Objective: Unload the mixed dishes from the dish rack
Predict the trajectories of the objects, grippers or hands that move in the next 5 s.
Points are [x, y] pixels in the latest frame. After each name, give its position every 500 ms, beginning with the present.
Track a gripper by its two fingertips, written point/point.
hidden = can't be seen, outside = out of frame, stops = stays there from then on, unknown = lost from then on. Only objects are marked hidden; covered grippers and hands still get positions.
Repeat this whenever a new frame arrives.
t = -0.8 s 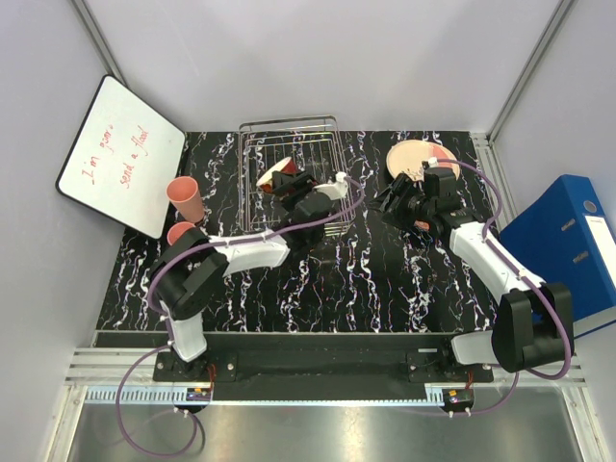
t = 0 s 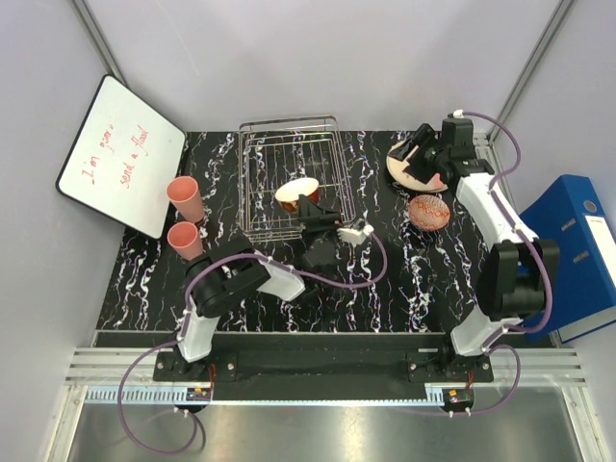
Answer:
red bowl with cream interior: [297, 194] [308, 200] [317, 205] [324, 206] [325, 206] [327, 206] [329, 208] [331, 201] [333, 190] [346, 172] [388, 155]
robot's left gripper: [302, 196]/[307, 209] [310, 206]/[314, 219] [325, 209]/[327, 222] [329, 211]/[330, 223] [329, 211]/[330, 223] [331, 211]/[332, 224] [334, 214]/[331, 227] [335, 208]/[333, 220] [316, 187]/[322, 204] [292, 179]/[304, 194] [265, 176]/[283, 188]
robot's right gripper: [391, 155]/[405, 168] [376, 153]/[391, 165] [346, 176]/[363, 185] [338, 187]/[355, 195] [341, 200]/[350, 203] [343, 204]/[350, 206] [345, 210]/[345, 210] [351, 203]/[351, 203] [350, 195]/[350, 195] [359, 169]/[359, 169] [413, 160]/[413, 160]

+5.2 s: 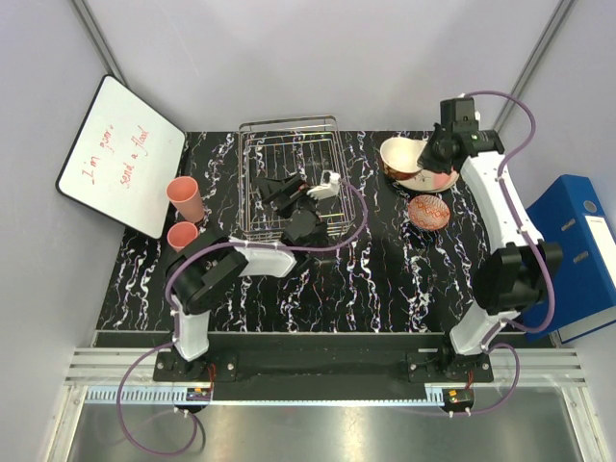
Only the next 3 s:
red bowl with cream interior: [401, 158] [405, 180] [415, 193] [425, 207] stops
robot's left gripper: [258, 178]/[277, 189] [240, 138]/[283, 138] [254, 171]/[293, 178] [252, 188]/[290, 193] stops
robot's right gripper: [422, 166]/[422, 166] [427, 188]/[427, 188] [446, 196]/[446, 196] [446, 213]/[446, 213] [444, 218]/[444, 218] [445, 218]/[447, 220] [442, 201]/[459, 214]

